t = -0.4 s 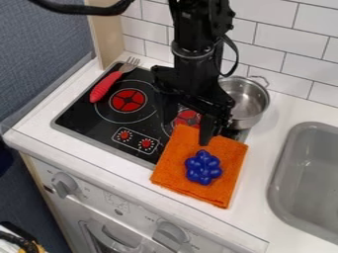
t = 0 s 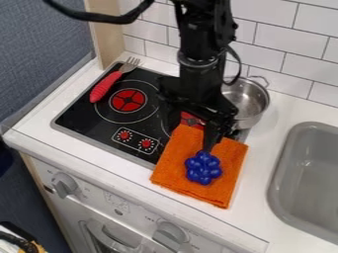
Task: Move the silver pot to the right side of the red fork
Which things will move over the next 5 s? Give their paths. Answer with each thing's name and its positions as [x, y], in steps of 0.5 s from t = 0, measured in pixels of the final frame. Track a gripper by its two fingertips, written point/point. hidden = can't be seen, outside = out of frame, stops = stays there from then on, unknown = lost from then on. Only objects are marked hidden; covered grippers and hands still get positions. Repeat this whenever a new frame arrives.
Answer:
silver pot: [235, 104] [234, 104] [233, 104] [236, 101] [204, 92] [163, 83] [140, 78] [144, 80] [147, 82] stops
black robot gripper: [171, 132]/[208, 152] [202, 126]/[231, 142] [234, 120]/[254, 133] [258, 112]/[266, 120] [227, 102]/[233, 108] [185, 92]/[190, 97] [160, 87]/[166, 92] [163, 89]/[170, 94] [165, 74]/[187, 83] [162, 68]/[193, 79] [159, 70]/[191, 81]

